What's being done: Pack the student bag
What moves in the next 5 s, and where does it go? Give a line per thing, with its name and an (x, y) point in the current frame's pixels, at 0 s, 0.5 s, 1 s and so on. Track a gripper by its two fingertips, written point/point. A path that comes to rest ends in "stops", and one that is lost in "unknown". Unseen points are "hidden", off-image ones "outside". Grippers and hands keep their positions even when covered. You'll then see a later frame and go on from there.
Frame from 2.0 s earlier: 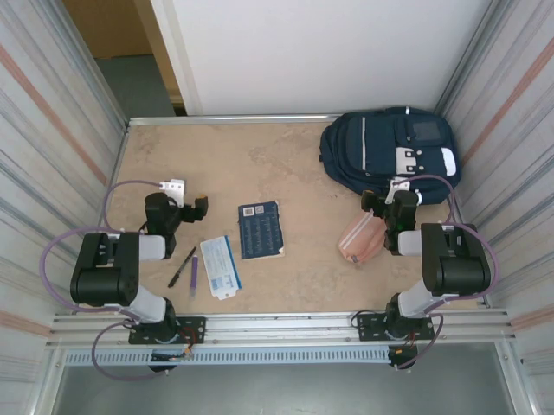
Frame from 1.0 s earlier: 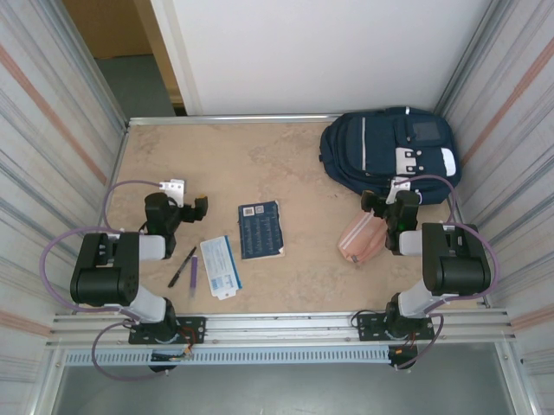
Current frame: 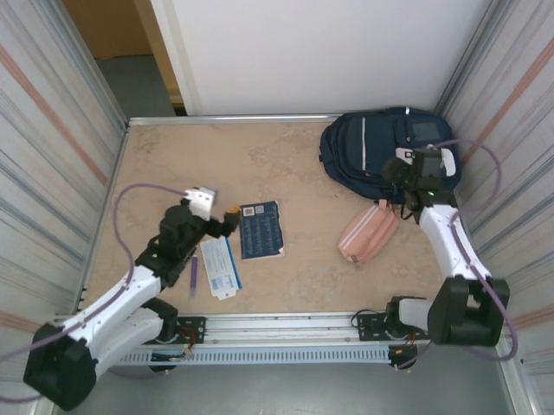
navy backpack: (390, 155) (390, 155) (391, 155) (375, 156) (332, 160) (306, 162) (306, 162) (306, 162) (306, 162) (304, 161) (301, 160)
dark blue book: (261, 230) (261, 230) (261, 230) (260, 233) (259, 240) (259, 244) stops
pink pencil case: (368, 233) (368, 233) (368, 234) (366, 236) (364, 241) stops
robot's left gripper: (205, 195)/(234, 206) (228, 207)/(254, 224) (226, 207)/(252, 223) (215, 205)/(244, 218) (212, 206)/(241, 216) (217, 207)/(246, 219) (230, 209)/(254, 206) (265, 216)/(281, 206) (270, 213)/(283, 200) (270, 216)/(278, 207) (267, 206)/(267, 206)
robot's right gripper: (393, 167)/(417, 182) (347, 156)/(364, 158) (339, 148)/(351, 145) (350, 156)/(351, 155) (306, 178)/(306, 177) (310, 187)/(310, 178) (353, 154)/(389, 151) (355, 184)/(383, 195) (340, 193)/(368, 202) (339, 193)/(367, 200) (333, 197)/(361, 203)

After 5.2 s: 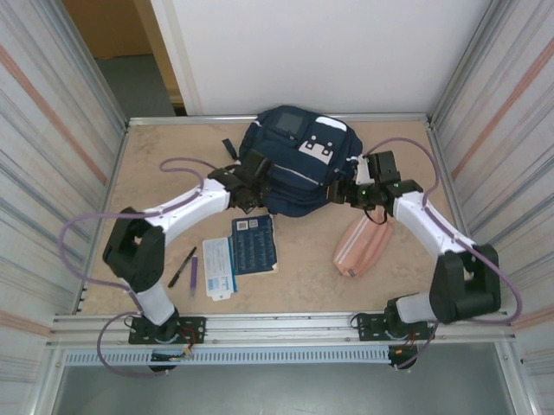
navy backpack: (300, 160) (291, 157) (281, 156) (273, 158) (269, 159) (270, 160) (268, 164) (265, 166) (264, 169) (266, 172) (273, 175)
robot's left gripper: (258, 193)/(258, 193) (236, 165)/(236, 165) (233, 160)/(233, 160) (224, 156)/(225, 156) (222, 158)/(222, 158) (225, 160)/(225, 160) (221, 163)/(221, 163) (217, 166)/(217, 166) (216, 166)/(216, 166) (218, 172)/(219, 172) (235, 173)/(235, 173)
robot's right gripper: (330, 195)/(347, 199) (320, 199)/(337, 199) (312, 203)/(326, 202) (309, 196)/(313, 195) (315, 194)/(315, 194) (307, 200)/(315, 196) (303, 200)/(311, 196) (303, 199)/(306, 197) (305, 203)/(306, 203) (289, 221)/(289, 221) (281, 223)/(282, 223)

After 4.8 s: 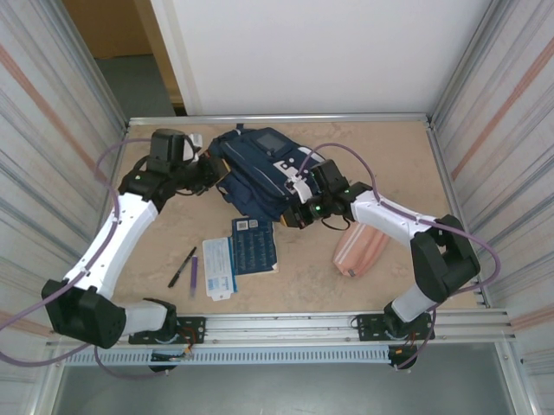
navy backpack: (268, 173) (279, 178) (282, 181) (292, 185) (293, 181) (295, 182) (298, 183) stops
robot's left gripper: (228, 170)/(228, 170) (227, 181)/(227, 181) (230, 180)/(230, 180) (238, 174)/(238, 174) (213, 183)/(228, 173) (235, 205)/(250, 198) (252, 205)/(263, 200) (249, 211)/(263, 205) (252, 221)/(268, 214) (263, 212)/(263, 212) (271, 214)/(271, 213)
robot's right gripper: (281, 221)/(281, 220) (286, 230)/(287, 230) (287, 244)/(288, 244) (272, 242)/(273, 242) (283, 226)/(283, 226) (283, 233)/(283, 233) (282, 237)/(282, 237) (284, 235)/(284, 235) (283, 237)/(283, 237) stops

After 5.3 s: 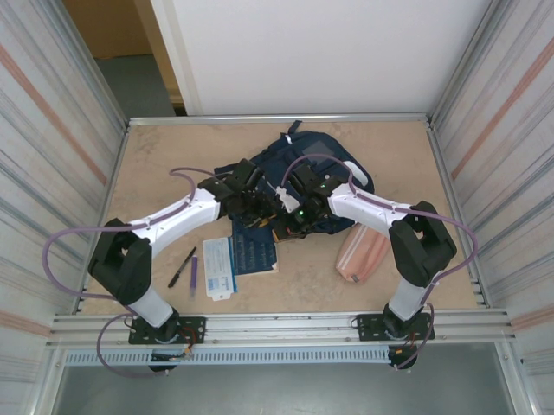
navy backpack: (300, 185) (297, 183) (297, 183) (299, 184) (299, 184) (299, 184) (301, 185) (302, 183) (303, 172) stops
robot's left gripper: (269, 219)/(275, 215) (218, 228)/(227, 220) (216, 215)/(226, 205) (237, 204)/(237, 204) (232, 215)/(242, 207) (232, 221)/(240, 214) (243, 215)/(244, 214) (249, 212)/(250, 211) (249, 218)/(257, 214) (259, 230)/(270, 228) (287, 218)/(301, 217)
robot's right gripper: (275, 239)/(276, 239) (274, 229)/(275, 229) (273, 231)/(274, 231) (275, 233)/(275, 233) (276, 234)/(276, 234) (276, 234)/(277, 234) (269, 237)/(270, 237) (265, 230)/(267, 231) (280, 220)/(284, 222) (297, 212)/(310, 214) (327, 198)/(341, 202)

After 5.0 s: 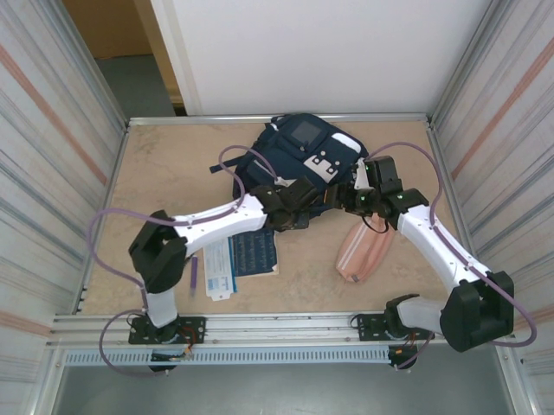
navy backpack: (300, 169) (300, 169) (300, 169) (300, 169) (300, 169) (305, 170) (308, 170) (311, 170) stops
robot's left gripper: (287, 218)/(301, 217) (284, 214)/(292, 214) (286, 209)/(292, 209) (287, 216)/(291, 216) (288, 212)/(290, 212) (299, 214)/(300, 214) (305, 219)/(307, 219) (285, 215)/(285, 215) (279, 220)/(289, 220) (290, 213)/(305, 215) (286, 206)/(301, 209)
robot's right gripper: (327, 198)/(341, 202) (328, 198)/(341, 203) (333, 198)/(345, 203) (331, 197)/(343, 202) (329, 198)/(341, 203) (320, 204)/(331, 222) (311, 211)/(312, 213) (322, 209)/(323, 210) (335, 201)/(337, 203) (332, 201)/(333, 203) (327, 203)/(328, 204)

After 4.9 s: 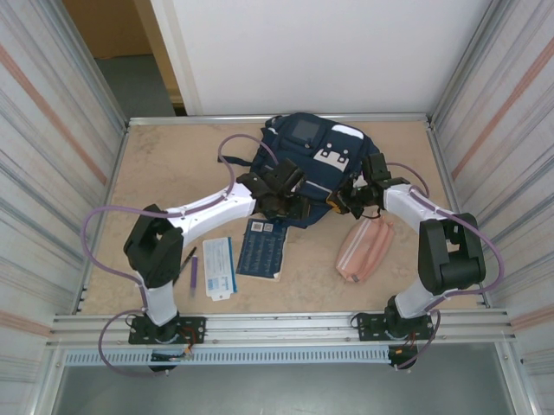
navy backpack: (313, 169) (312, 169) (311, 170) (313, 172) (318, 176) (323, 181) (320, 178) (315, 179) (313, 181) (313, 180) (306, 176)
pink pencil case: (364, 248) (364, 248) (364, 248) (364, 248) (364, 248) (364, 248) (364, 248) (367, 248) (378, 250) (389, 252) (389, 252)
robot's left gripper: (287, 207)/(302, 210) (290, 200)/(302, 202) (289, 206)/(289, 206) (268, 203)/(269, 203) (278, 203)/(278, 203) (306, 211)/(307, 211) (295, 215)/(296, 215) (276, 203)/(276, 203) (307, 216)/(307, 217) (306, 219)/(306, 219) (267, 202)/(267, 202)
robot's right gripper: (328, 203)/(329, 204) (323, 205)/(324, 206) (321, 206)/(322, 207) (327, 206)/(328, 207) (336, 192)/(347, 206) (332, 208)/(343, 229) (331, 212)/(331, 212) (331, 183)/(342, 193) (336, 196)/(359, 221) (326, 220)/(331, 227) (325, 206)/(325, 207)

